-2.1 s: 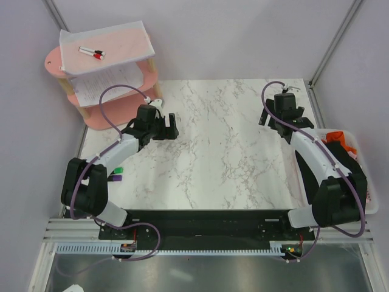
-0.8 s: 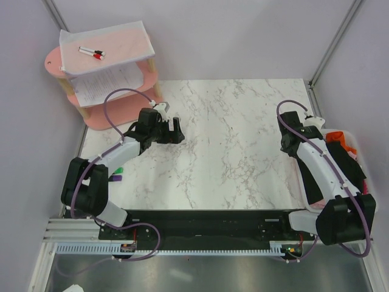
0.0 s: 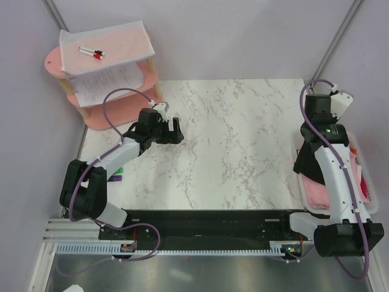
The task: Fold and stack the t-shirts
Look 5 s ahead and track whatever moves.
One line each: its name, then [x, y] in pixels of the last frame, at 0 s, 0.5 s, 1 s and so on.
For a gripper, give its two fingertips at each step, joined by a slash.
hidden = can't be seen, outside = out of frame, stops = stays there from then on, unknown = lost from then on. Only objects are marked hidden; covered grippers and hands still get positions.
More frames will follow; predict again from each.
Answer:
black t-shirt with white lettering: [317, 158] [263, 149] [226, 162] [208, 169] [208, 169] [208, 169] [214, 145] [248, 94] [245, 117] [233, 143] [215, 152]
robot's left gripper: [166, 136]/[183, 137] [162, 134]/[179, 135] [153, 136]/[171, 135] [167, 135]/[184, 134] [167, 137]/[184, 136] [165, 136]/[182, 135] [163, 135]/[180, 134] [162, 135]/[180, 134] [161, 136]/[179, 135] [151, 137]/[169, 135] [135, 139]/[154, 133]
robot's right gripper: [318, 128]/[318, 128] [239, 132]/[239, 132] [183, 176]/[189, 172] [208, 130]/[228, 127] [213, 140]/[226, 139] [211, 140]/[212, 139] [217, 122]/[217, 122] [254, 59]/[254, 59] [275, 45]/[275, 45] [172, 126]/[172, 126] [180, 123]/[197, 114]

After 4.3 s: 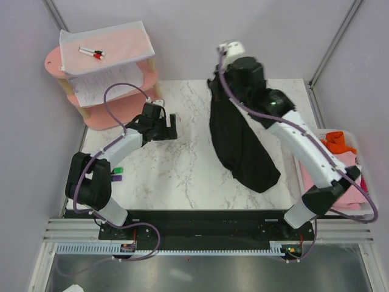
black t-shirt with white lettering: [239, 139] [221, 149] [203, 158] [200, 161] [200, 161] [194, 137] [190, 125] [195, 146] [196, 155] [196, 155] [198, 147]
robot's left gripper: [158, 136]/[176, 135] [137, 139]/[155, 133] [144, 143]/[162, 137] [150, 164]/[167, 159] [161, 166]/[161, 166] [159, 138]/[159, 138] [151, 106]/[151, 106] [156, 160]/[157, 160] [146, 152]/[166, 147] [150, 154]/[167, 150] [156, 140]/[156, 140]
robot's right gripper: [212, 83]/[212, 83] [157, 154]/[172, 140] [208, 113]/[226, 111] [213, 129]/[227, 128] [219, 135]/[219, 135] [225, 117]/[225, 117] [243, 87]/[243, 87] [234, 159]/[240, 160] [218, 133]/[237, 134] [219, 123]/[234, 124] [226, 116]/[226, 116]

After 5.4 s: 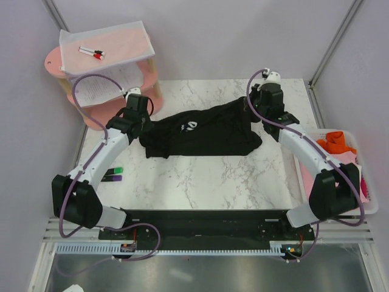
black t-shirt with white lettering: [202, 131] [199, 143] [195, 140] [192, 133] [186, 134] [188, 149] [186, 160] stops
robot's left gripper: [146, 125]/[146, 125] [143, 157]/[143, 157] [131, 117]/[131, 117] [108, 104]/[108, 104] [91, 102]/[91, 102] [125, 102]/[125, 102] [129, 127]/[129, 127] [132, 142]/[132, 142] stops
robot's right gripper: [245, 99]/[245, 99] [250, 145]/[250, 145] [261, 122]/[261, 122] [280, 93]/[280, 93] [291, 90]/[291, 90] [250, 98]/[250, 98] [248, 139]/[251, 139] [240, 144]/[257, 149] [239, 150]/[245, 152] [235, 130]/[242, 131] [221, 144]/[232, 146]

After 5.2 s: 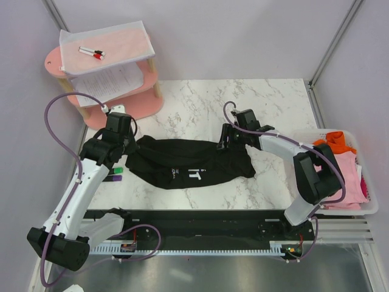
black t-shirt with white lettering: [187, 162] [187, 162] [192, 153] [196, 140] [192, 150] [191, 161] [191, 163] [191, 163] [191, 164] [193, 159] [196, 145]
robot's left gripper: [131, 144]/[131, 144] [132, 144]/[132, 144] [127, 135]/[127, 135] [110, 116]/[110, 116] [113, 125]/[113, 125] [121, 145]/[121, 145] [123, 147]/[123, 147] [125, 148]/[125, 148] [126, 148]/[126, 148] [125, 147]/[125, 147] [107, 121]/[107, 121]
robot's right gripper: [218, 148]/[228, 149] [222, 153]/[222, 153] [237, 120]/[237, 120] [267, 96]/[267, 96] [259, 120]/[259, 120] [229, 156]/[236, 156] [227, 153]/[240, 154] [234, 146]/[249, 148] [234, 152]/[247, 153] [245, 138]/[245, 138] [267, 101]/[267, 101]

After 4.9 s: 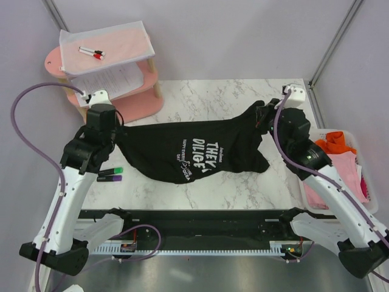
black t-shirt with white lettering: [196, 147] [198, 139] [194, 171] [197, 176] [194, 170] [193, 159] [193, 160] [193, 163] stops
robot's left gripper: [115, 127]/[115, 127] [75, 127]/[75, 127] [63, 138]/[63, 138] [127, 123]/[127, 123] [135, 115]/[135, 115] [133, 111]/[133, 111] [131, 128]/[131, 128] [129, 141]/[135, 139] [125, 144]/[144, 137] [127, 145]/[146, 139] [128, 144]/[147, 139]
robot's right gripper: [258, 107]/[258, 107] [302, 101]/[302, 101] [323, 111]/[323, 111] [248, 100]/[248, 100] [241, 106]/[241, 106] [238, 91]/[238, 91] [245, 112]/[245, 112] [241, 146]/[243, 146] [234, 132]/[252, 135] [242, 136]/[243, 136] [249, 131]/[249, 131]

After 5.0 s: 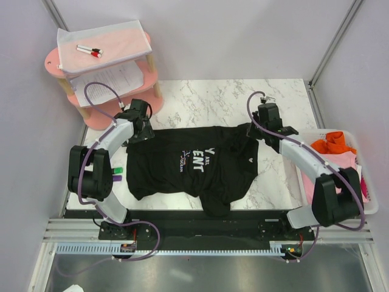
robot's left gripper: [128, 144]/[147, 139] [130, 145]/[148, 139] [131, 145]/[149, 139] [131, 145]/[150, 140] [131, 145]/[150, 140] [131, 145]/[150, 140] [138, 144]/[157, 140] [196, 135]/[214, 136] [220, 150]/[231, 151] [229, 161]/[235, 162] [229, 162]/[229, 162]
robot's right gripper: [248, 131]/[248, 131] [244, 145]/[263, 149] [241, 137]/[252, 140] [244, 138]/[247, 138] [245, 137]/[245, 137] [251, 158]/[251, 158] [248, 154]/[259, 156] [242, 150]/[251, 151] [241, 145]/[250, 147] stops

